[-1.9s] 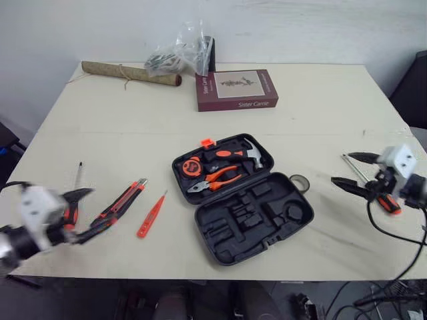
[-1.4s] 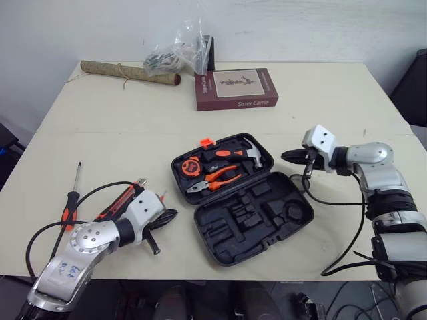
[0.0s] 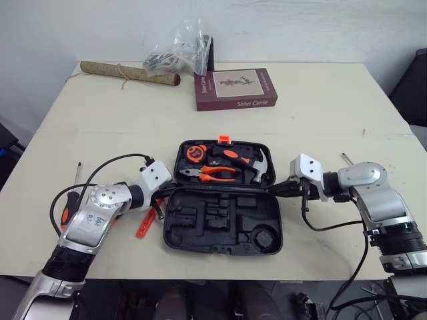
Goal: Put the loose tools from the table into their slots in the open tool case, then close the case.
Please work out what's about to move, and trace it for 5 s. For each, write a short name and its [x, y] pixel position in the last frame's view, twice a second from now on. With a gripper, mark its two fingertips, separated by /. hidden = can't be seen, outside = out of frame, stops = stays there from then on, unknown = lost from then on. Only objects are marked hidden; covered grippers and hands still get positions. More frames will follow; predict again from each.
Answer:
black and orange Phillips screwdriver: [72, 201] [73, 201] [75, 200] [70, 202] [72, 201] [73, 200] [107, 200] [161, 201] [197, 201] [207, 199] [209, 199]
left gripper: [177, 185]/[179, 188] [180, 187]/[181, 190] [145, 181]/[149, 193] outside outside [67, 209]/[90, 210] [98, 205]/[116, 211] [150, 200]/[159, 212] [187, 196]/[189, 211] [199, 194]/[199, 207] [201, 194]/[200, 207]
right gripper: [266, 189]/[267, 192] [266, 187]/[267, 190] [327, 172]/[320, 186] [414, 198]/[389, 223] [352, 181]/[334, 212] [289, 163]/[279, 202] [276, 159]/[269, 199] [295, 165]/[287, 202] [306, 170]/[297, 205] [305, 175]/[294, 211] [303, 175]/[292, 210]

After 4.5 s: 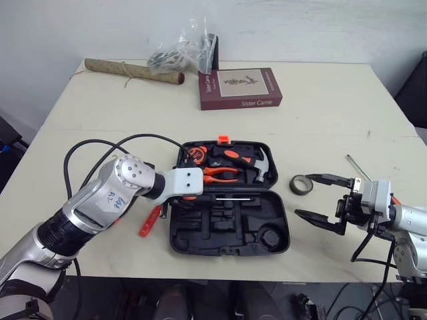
black and orange flathead screwdriver: [379, 189] [378, 189] [378, 189] [377, 189] [375, 190] [372, 190] [372, 191] [376, 192] [376, 191] [376, 171] [276, 209]
left gripper: [199, 194]/[199, 207] [201, 194]/[200, 207] [211, 194]/[211, 202] [206, 193]/[209, 198] [140, 191]/[154, 199] [74, 188]/[99, 201] [19, 196]/[52, 213] [92, 169]/[115, 203] [175, 169]/[183, 214] [191, 165]/[197, 213] [174, 190]/[175, 235]
right gripper: [305, 175]/[294, 211] [303, 175]/[292, 210] [303, 175]/[292, 211] [312, 180]/[301, 215] [356, 202]/[346, 233] [400, 224]/[391, 251] outside [393, 204]/[390, 212] [385, 196]/[371, 205] [387, 179]/[372, 185] [290, 204]/[285, 221]

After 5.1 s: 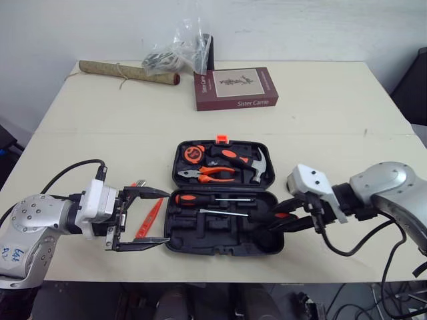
black tool case: [224, 198] [220, 199] [219, 199] [217, 199] [217, 198] [218, 198] [218, 198] [217, 199] stops
black and orange Phillips screwdriver: [209, 199] [206, 200] [204, 201] [203, 201] [203, 200] [204, 200] [204, 201] [202, 201] stops
black and orange flathead screwdriver: [256, 217] [244, 211] [236, 210] [233, 209] [232, 209] [232, 209] [232, 209] [231, 210] [228, 212] stops
orange voltage tester pen: [149, 219] [145, 221] [145, 222] [143, 223] [143, 223] [144, 222] [144, 222] [143, 223] stops
black and orange utility knife: [117, 208] [113, 210] [113, 211] [110, 212] [111, 212] [111, 211] [111, 211] [110, 213] [108, 214] stops
black tape roll: [298, 183] [294, 183] [293, 183] [291, 183] [291, 183] [291, 183] [292, 183] [290, 184] stops
left gripper: [171, 195]/[171, 239] [176, 197]/[178, 241] [180, 203]/[181, 247] [179, 202]/[182, 244] [180, 203]/[184, 245] [179, 202]/[184, 245] [176, 199]/[181, 241] [173, 199]/[179, 241] [146, 200]/[157, 237] [82, 192]/[103, 221] outside
right gripper: [270, 209]/[268, 229] [254, 203]/[254, 216] [248, 203]/[248, 216] [246, 203]/[245, 215] [245, 200]/[244, 219] [247, 194]/[248, 220] [243, 195]/[245, 214] [228, 207]/[228, 210] [242, 202]/[241, 207] [285, 185]/[280, 196] [387, 190]/[367, 214]

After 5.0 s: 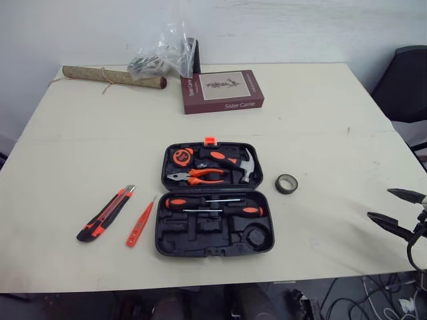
orange voltage tester pen: [140, 224] [142, 223] [145, 221] [149, 219] [145, 206] [171, 210] [195, 219] stops
black and orange utility knife: [106, 214] [108, 212] [112, 210] [117, 208] [116, 208] [114, 210] stops
black tape roll: [286, 184] [289, 185] [292, 186] [295, 187] [295, 187] [293, 185] stops
left gripper: outside [90, 214]/[119, 233] [109, 215]/[134, 230] [133, 216]/[151, 225] [139, 205]/[147, 212] [163, 206]/[167, 218] [187, 213]/[188, 226] [192, 213]/[192, 223] [193, 214]/[193, 221] stops
right gripper: [387, 190]/[367, 214] [301, 174]/[294, 210] [277, 179]/[275, 219] [269, 189]/[269, 231] [270, 190]/[270, 233] [272, 185]/[271, 226] [274, 189]/[273, 229] stops

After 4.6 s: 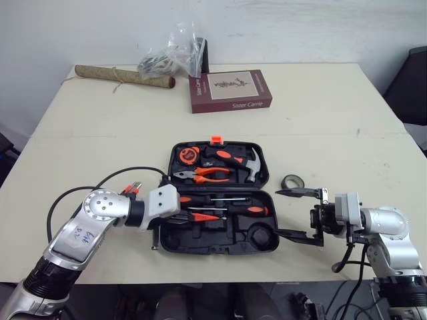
black and orange utility knife: [113, 210] [113, 210] [113, 210] [113, 210] [113, 210] [113, 210] [111, 211] [103, 216] [118, 212] [133, 207] [148, 203]
black tape roll: [292, 184] [292, 184] [292, 184] [292, 184] [292, 184] [291, 184] [290, 183] [284, 181] [286, 182] [288, 183] [290, 183]
left gripper: [194, 215]/[194, 219] [196, 215]/[196, 219] [198, 215]/[198, 219] [198, 213]/[198, 216] [198, 210]/[198, 212] [173, 203]/[178, 209] [47, 181]/[73, 205] [0, 210]/[27, 231] [50, 205]/[69, 226] [101, 200]/[111, 221] [151, 195]/[153, 215]
right gripper: [274, 192]/[273, 231] [275, 191]/[273, 230] [275, 190]/[273, 230] [275, 193]/[273, 232] [275, 195]/[274, 234] [296, 197]/[291, 233] [398, 198]/[376, 224] [384, 173]/[363, 198] [352, 176]/[335, 205] [319, 180]/[308, 212] [286, 183]/[280, 219]

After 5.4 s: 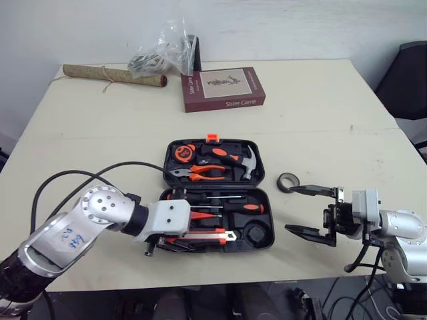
black and orange utility knife: [199, 237] [206, 233] [211, 232] [210, 233] [212, 234] [210, 235] stops
black tape roll: [288, 183] [293, 184] [294, 185] [292, 184] [293, 185] [291, 185] [288, 184] [288, 183] [293, 180] [286, 181] [272, 184]
left gripper: [194, 231]/[194, 249] [204, 227]/[204, 243] [209, 227]/[209, 244] [213, 226]/[212, 232] [214, 226]/[213, 231] [151, 207]/[163, 219] [73, 183]/[99, 203] [138, 176]/[153, 208] [184, 179]/[192, 219] [189, 181]/[197, 221] [189, 180]/[197, 220]
right gripper: [288, 189]/[284, 227] [288, 190]/[284, 229] [285, 184]/[278, 223] [284, 187]/[278, 225] [288, 192]/[282, 230] [343, 202]/[326, 231] [410, 213]/[380, 231] [336, 184]/[324, 209] [300, 180]/[297, 207] [286, 180]/[283, 203] [273, 183]/[270, 199]

